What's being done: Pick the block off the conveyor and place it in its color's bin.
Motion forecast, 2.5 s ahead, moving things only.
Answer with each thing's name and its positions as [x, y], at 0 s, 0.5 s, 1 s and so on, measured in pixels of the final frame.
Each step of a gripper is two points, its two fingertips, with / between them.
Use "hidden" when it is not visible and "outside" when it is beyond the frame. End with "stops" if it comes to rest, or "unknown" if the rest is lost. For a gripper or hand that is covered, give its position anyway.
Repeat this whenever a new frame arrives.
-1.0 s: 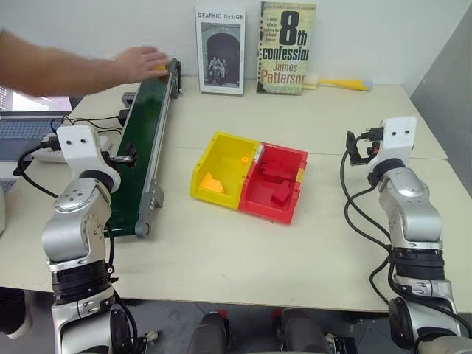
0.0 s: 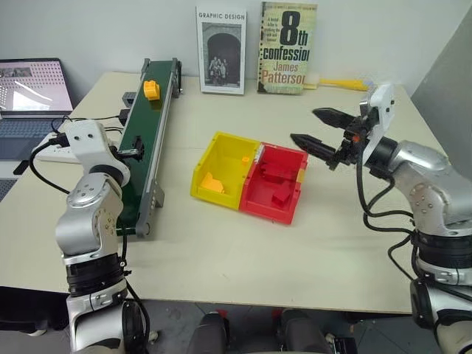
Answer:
yellow toy block: [151, 90] [147, 105] [142, 123] [135, 142] [171, 148] [218, 151]
left gripper: [139, 139]/[102, 139] [140, 137]/[104, 138] [146, 139]/[112, 138] [144, 140]/[121, 139] [180, 144]/[162, 140] [228, 147]/[213, 140]
right gripper: [291, 135]/[312, 111] [271, 152]/[285, 119] [268, 161]/[282, 129] [268, 161]/[282, 127] [271, 169]/[286, 134] [274, 180]/[290, 143]

